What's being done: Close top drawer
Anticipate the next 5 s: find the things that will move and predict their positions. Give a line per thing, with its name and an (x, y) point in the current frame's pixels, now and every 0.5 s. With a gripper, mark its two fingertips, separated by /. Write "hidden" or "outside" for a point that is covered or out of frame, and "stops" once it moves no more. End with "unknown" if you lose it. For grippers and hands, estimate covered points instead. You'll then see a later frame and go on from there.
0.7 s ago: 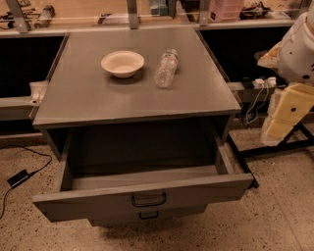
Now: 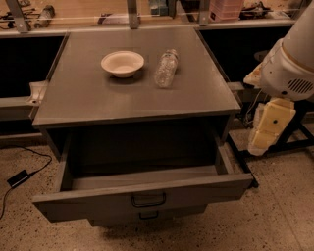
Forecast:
gray top drawer with black handle: (144, 171) (144, 171) (144, 171) (144, 171) (144, 171) (144, 171) (144, 168) (143, 163) (142, 154) (142, 154) (142, 151)
robot gripper with yellow fingers: (255, 152)/(245, 80) (231, 176)/(221, 120) (217, 183)/(210, 148) (209, 185)/(208, 167) (203, 194)/(204, 177) (197, 200)/(199, 184) (192, 208)/(193, 185) (190, 218)/(189, 179) (191, 227)/(192, 161) (186, 217)/(185, 161) (178, 189)/(176, 164)

